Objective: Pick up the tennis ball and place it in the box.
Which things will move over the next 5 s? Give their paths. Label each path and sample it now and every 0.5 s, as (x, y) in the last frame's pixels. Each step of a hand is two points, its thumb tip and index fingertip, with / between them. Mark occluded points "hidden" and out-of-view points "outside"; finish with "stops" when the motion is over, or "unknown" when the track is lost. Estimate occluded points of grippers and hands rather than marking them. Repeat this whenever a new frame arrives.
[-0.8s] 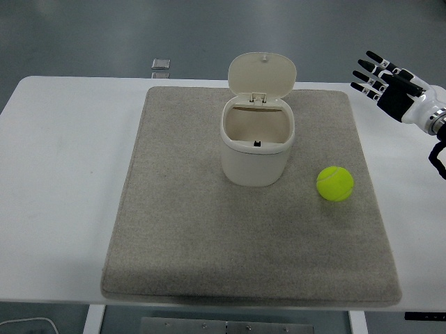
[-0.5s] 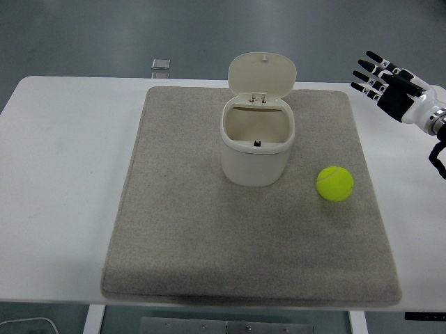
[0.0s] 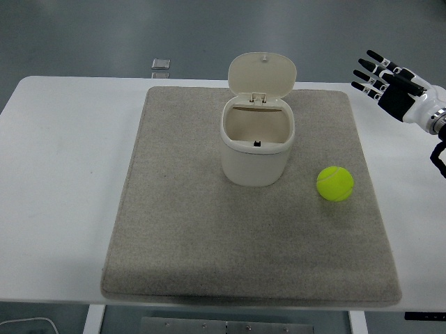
black and white robot hand: (383, 75)/(368, 52) (380, 81)/(365, 56) (365, 86)/(364, 63) (359, 98)/(363, 71) (363, 124)/(358, 85) (357, 155)/(340, 111) (347, 182)/(321, 137) (345, 190)/(319, 146) (342, 200)/(316, 156) (340, 203)/(314, 160) (338, 205)/(313, 166)

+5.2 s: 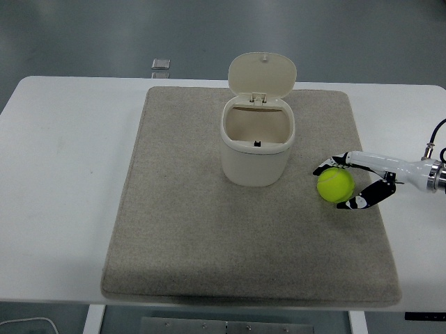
yellow-green tennis ball: (336, 185) (337, 186) (329, 172) (317, 137) (271, 121) (259, 114) (263, 117) (264, 120) (270, 134) (266, 140) (267, 140)
black and white robot hand: (337, 206)/(313, 173) (336, 205)/(314, 177) (327, 191)/(307, 164) (316, 159)/(293, 128) (271, 144)/(245, 112) (258, 136)/(234, 104) (261, 139)/(239, 107) (261, 141)/(240, 109) (265, 146)/(237, 104) (292, 137)/(265, 93) (334, 111)/(321, 71)

